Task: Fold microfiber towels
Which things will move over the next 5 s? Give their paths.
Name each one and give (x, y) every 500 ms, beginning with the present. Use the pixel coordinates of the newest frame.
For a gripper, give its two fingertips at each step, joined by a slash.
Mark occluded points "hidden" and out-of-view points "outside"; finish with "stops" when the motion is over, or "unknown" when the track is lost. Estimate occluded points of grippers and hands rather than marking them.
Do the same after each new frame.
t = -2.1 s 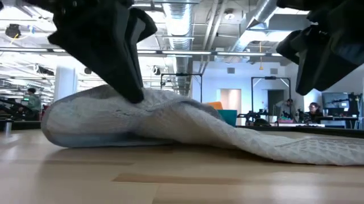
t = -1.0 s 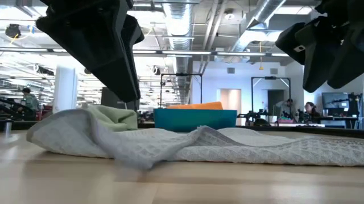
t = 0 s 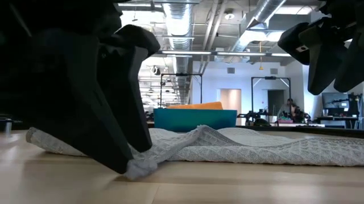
grey waffle-weave towel: (193, 144) (195, 144) (195, 143) (187, 140) (179, 137) (177, 137) (177, 147) (175, 147) (171, 143) (155, 116) (163, 101)
robot's left gripper: (146, 151)/(131, 169) (154, 149)/(141, 169) (166, 135)/(159, 153) (161, 150)/(155, 163) (162, 133)/(162, 134) (157, 121)/(156, 122) (150, 143)/(147, 147) (153, 141)/(148, 146) (157, 131)/(157, 131) (175, 26)/(175, 26) outside
robot's right gripper: (341, 89)/(312, 92) (340, 89)/(311, 92) (340, 89)/(311, 91) (336, 89)/(308, 92) (336, 89)/(308, 92) (336, 89)/(308, 92) (336, 89)/(308, 91) (336, 89)/(308, 91) (333, 84)/(305, 88) (281, 30)/(256, 40) (246, 37)/(224, 44)

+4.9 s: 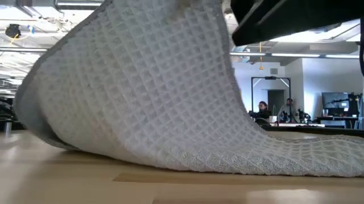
grey waffle-weave towel: (162, 102) (168, 96) (196, 84) (208, 79) (208, 78) (203, 77) (183, 78) (189, 91) (209, 76) (221, 65) (222, 84)
robot's left gripper: outside outside outside outside outside outside outside (144, 9)/(144, 9) outside outside (118, 25)/(118, 25)
robot's right gripper: (260, 35)/(234, 42) (235, 65)/(216, 67) (298, 110)/(265, 107) (363, 160)/(330, 151) outside (363, 88)/(362, 88) (331, 41)/(331, 41) (285, 47)/(285, 47) (270, 18)/(270, 18) (279, 5)/(279, 5) (339, 43)/(339, 43)

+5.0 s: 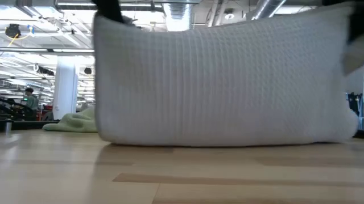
grey waffle-weave towel: (222, 84) (213, 113) (206, 123) (221, 118) (231, 119) (235, 123) (242, 136) (239, 141) stops
robot's left gripper: (118, 25)/(118, 25) (111, 5)/(111, 5) (116, 30)/(116, 30) (125, 63)/(125, 63) (143, 75)/(143, 75) (145, 84)/(145, 84) (147, 86)/(152, 90) (136, 80)/(142, 88) (124, 76)/(119, 86) (135, 114)/(129, 129) (122, 134)/(114, 150)
robot's right gripper: (339, 43)/(339, 43) outside outside (344, 91)/(344, 90) (308, 98)/(308, 97) (305, 101)/(305, 101) (300, 104)/(298, 99) (308, 101)/(301, 92) (351, 68)/(328, 68) (359, 64)/(333, 65) (362, 63)/(336, 65)

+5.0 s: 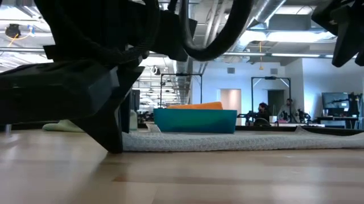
grey waffle-weave towel: (239, 141) (238, 139) (213, 133) (233, 133) (267, 130) (274, 129) (277, 133) (281, 137) stops
robot's left gripper: (122, 134)/(114, 150) (112, 126)/(112, 126) (92, 87)/(92, 87) (191, 87)/(191, 87) (261, 70)/(261, 70) (281, 62)/(281, 62) (286, 59)/(289, 60) (267, 75)/(272, 76) (200, 89)/(200, 92) (147, 39)/(146, 43) (126, 56)/(128, 58)
robot's right gripper: (362, 63)/(336, 65) outside/(343, 56) outside/(352, 33) outside/(351, 24) outside/(351, 20) outside/(351, 20) outside/(351, 20) outside/(351, 27) outside/(358, 55) outside/(347, 56) (330, 56)/(313, 61)

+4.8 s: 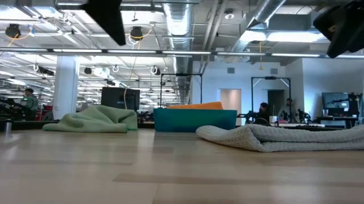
grey waffle-weave towel: (282, 138) (282, 138) (282, 138) (282, 138) (282, 138) (282, 138) (282, 139) (276, 138) (262, 137) (231, 124) (216, 116)
robot's left gripper: (124, 40)/(123, 45) (150, 73)/(151, 74) (162, 82)/(167, 81) (163, 82)/(166, 82) (164, 79)/(168, 80) (164, 79)/(168, 80) (168, 76)/(172, 77) (169, 76)/(173, 76) (202, 97)/(203, 103) (216, 82)/(219, 87) (216, 76)/(225, 76)
robot's right gripper: (352, 49)/(330, 55) (317, 61)/(302, 64) (297, 67)/(288, 69) (332, 96)/(313, 97) (359, 116)/(331, 116) outside/(338, 116) outside/(341, 128) outside/(335, 147) (329, 145)/(327, 144) (266, 107)/(266, 107) (235, 86)/(235, 86)

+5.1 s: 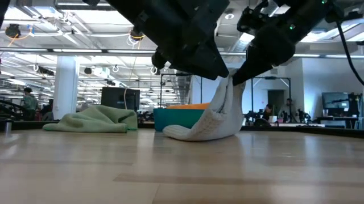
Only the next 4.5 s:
grey waffle-weave towel: (213, 115) (210, 114) (210, 116) (210, 117) (209, 116) (209, 113) (209, 110) (208, 109) (203, 103) (202, 96)
robot's left gripper: (217, 77)/(226, 75) (211, 76)/(222, 73) (218, 90)/(228, 89) (222, 92)/(234, 89) (227, 107)/(239, 104) (216, 121)/(227, 119) (209, 126)/(215, 126) (205, 120)/(205, 120) (181, 70)/(181, 70) (172, 63)/(172, 63)
robot's right gripper: (232, 85)/(232, 85) (227, 84)/(227, 84) (227, 85)/(227, 85) (227, 85)/(227, 85) (227, 85)/(227, 85) (226, 86)/(226, 86) (225, 87)/(225, 87) (230, 91)/(230, 91) (236, 87)/(236, 87) (232, 76)/(231, 76)

